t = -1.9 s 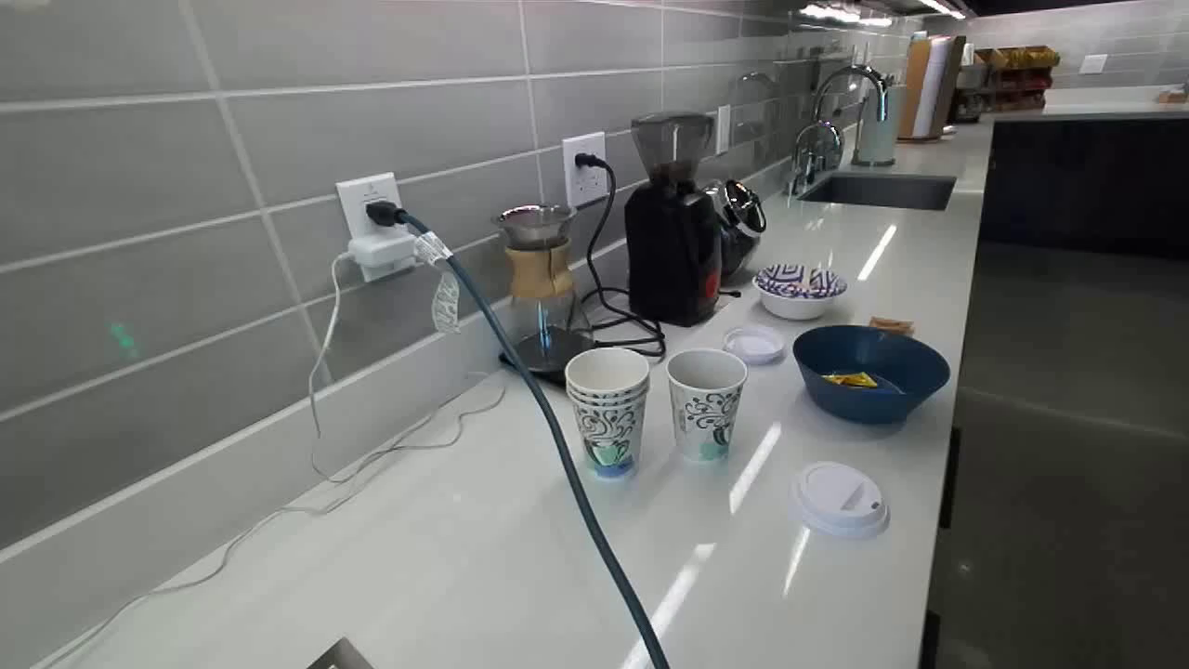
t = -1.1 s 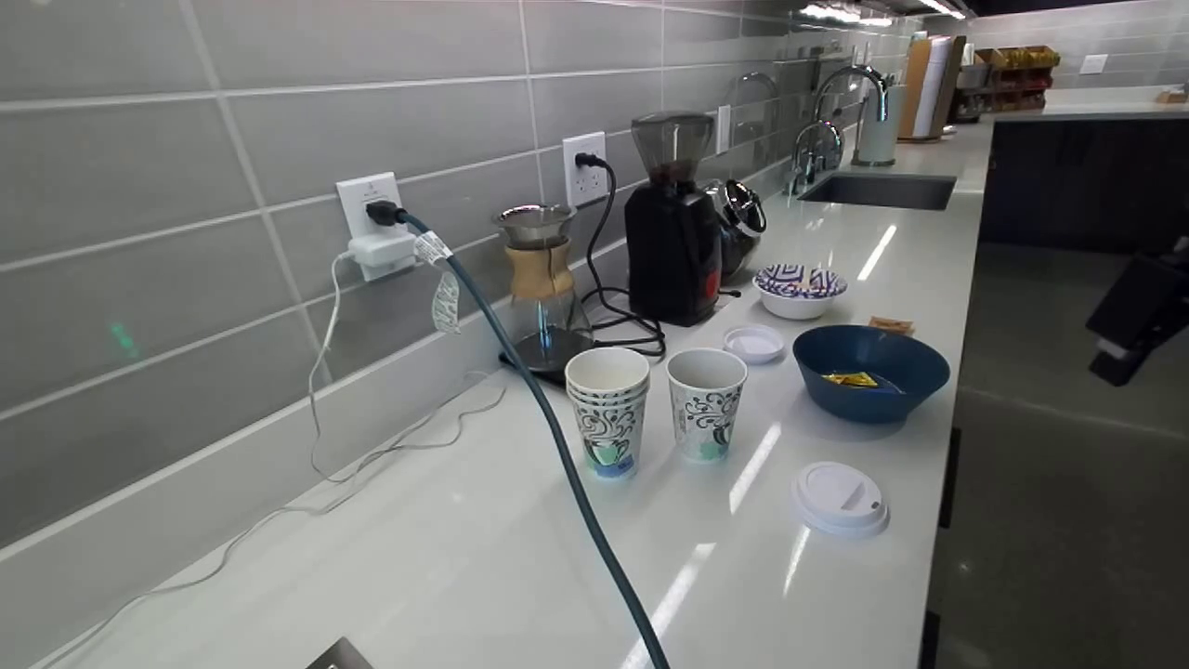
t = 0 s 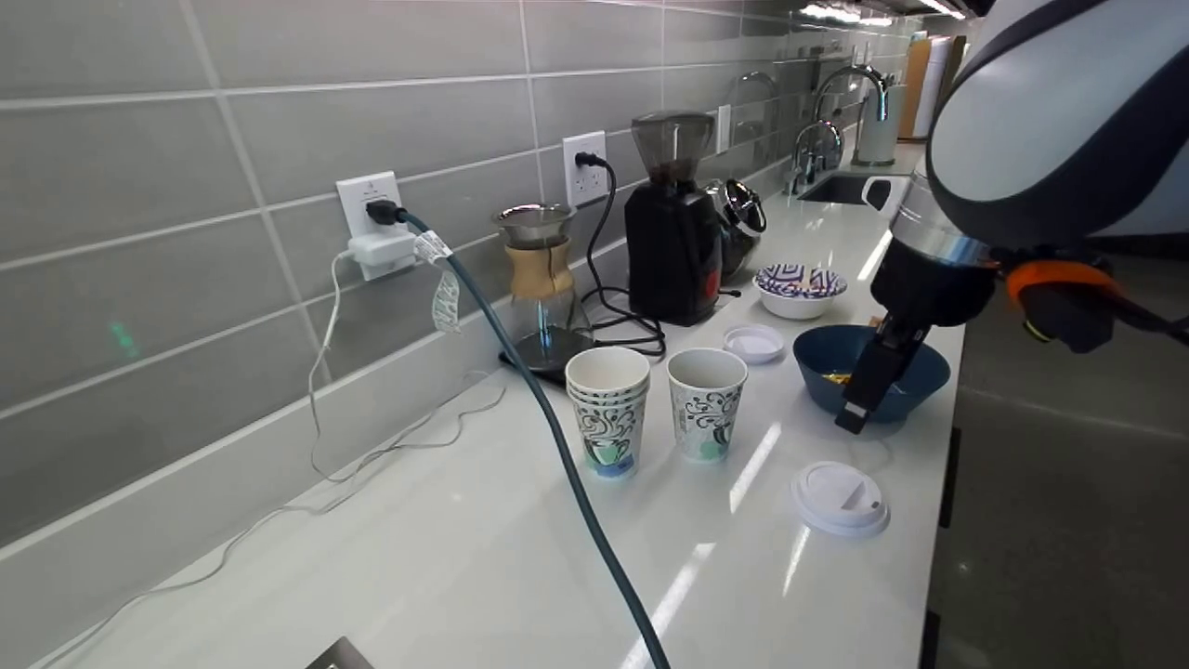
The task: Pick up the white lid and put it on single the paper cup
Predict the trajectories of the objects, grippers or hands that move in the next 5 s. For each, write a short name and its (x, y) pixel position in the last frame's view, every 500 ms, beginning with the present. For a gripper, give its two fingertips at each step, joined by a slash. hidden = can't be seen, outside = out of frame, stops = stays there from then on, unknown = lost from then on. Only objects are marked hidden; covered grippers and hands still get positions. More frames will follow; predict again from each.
gripper: (878, 386)/(850, 427) (874, 416)/(830, 453) (878, 450)/(827, 490) (880, 469)/(831, 511) (868, 462)/(820, 503) (864, 459)/(816, 501) (853, 458)/(807, 500) (850, 464)/(803, 505) stops

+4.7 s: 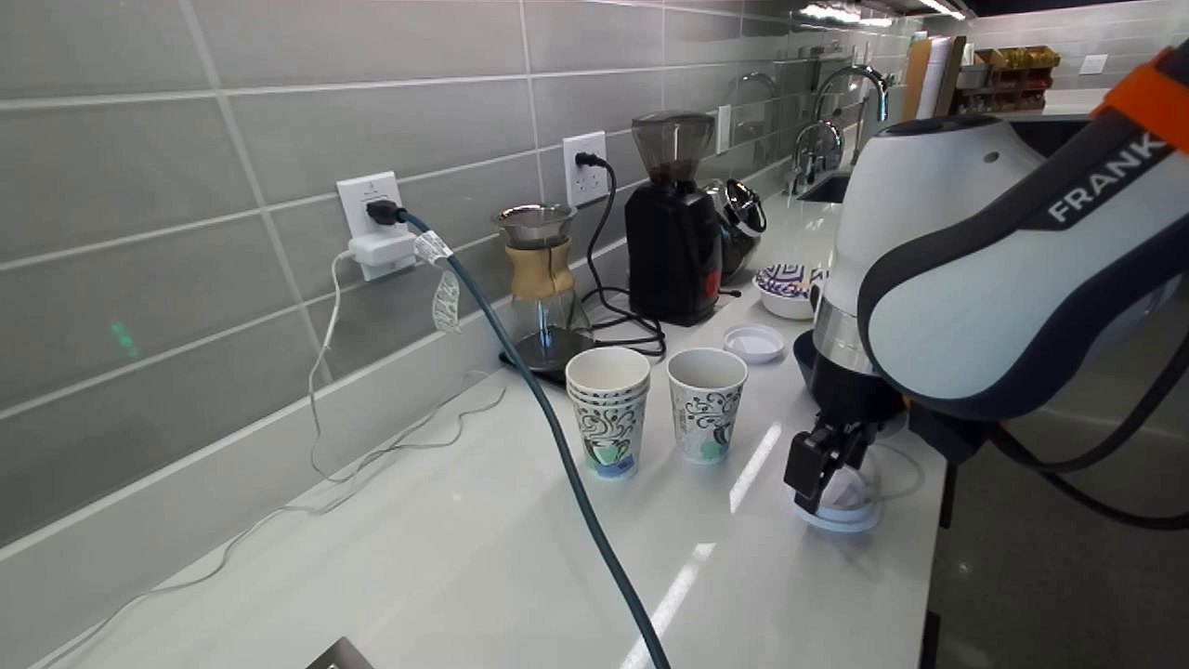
white plastic cup lid: (832, 494) (832, 490) (831, 487) (834, 472) (836, 437) (822, 400) (800, 359) (766, 334) (734, 337) (712, 350) (702, 355)
gripper: (847, 471)/(807, 507) (842, 470)/(805, 505) (842, 468)/(804, 503) (847, 449)/(806, 485) (851, 414)/(810, 450) (840, 377)/(798, 412) (819, 336)/(777, 370) (785, 299)/(745, 332) (749, 316)/(712, 346) (721, 333)/(688, 362) (715, 333)/(681, 362)

